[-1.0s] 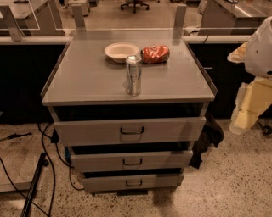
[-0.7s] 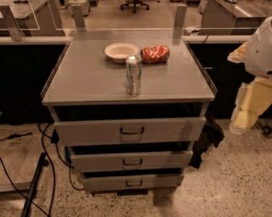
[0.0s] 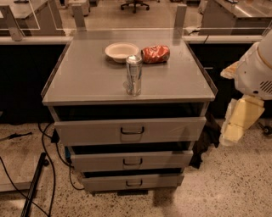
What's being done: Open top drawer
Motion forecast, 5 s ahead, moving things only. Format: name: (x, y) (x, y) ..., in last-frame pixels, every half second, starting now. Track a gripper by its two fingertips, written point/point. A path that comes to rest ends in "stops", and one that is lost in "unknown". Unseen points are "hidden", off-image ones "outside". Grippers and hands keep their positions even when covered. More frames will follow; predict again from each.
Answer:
robot gripper with yellow fingers: (221, 74)/(226, 142) (212, 89)/(214, 152) (202, 103)/(202, 161) (194, 113)/(193, 167) (188, 112)/(187, 167) (182, 112)/(182, 166) (178, 111)/(178, 165) (175, 111)/(176, 163) (173, 111)/(174, 161) (168, 110)/(170, 158) (164, 110)/(167, 155)

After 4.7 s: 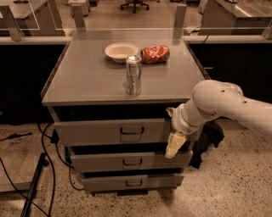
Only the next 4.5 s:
gray drawer with black handle: (130, 131) (130, 131) (130, 131) (130, 131) (130, 131) (130, 133) (130, 135) (130, 138) (130, 142) (130, 145)
robot gripper with yellow fingers: (166, 109)/(169, 156) (163, 110)/(166, 154) (162, 110)/(165, 154) (162, 111)/(165, 154) (162, 113)/(165, 154) (163, 116)/(167, 157) (165, 118)/(169, 160) (167, 122)/(172, 164) (169, 128)/(177, 171) (171, 131)/(181, 175)

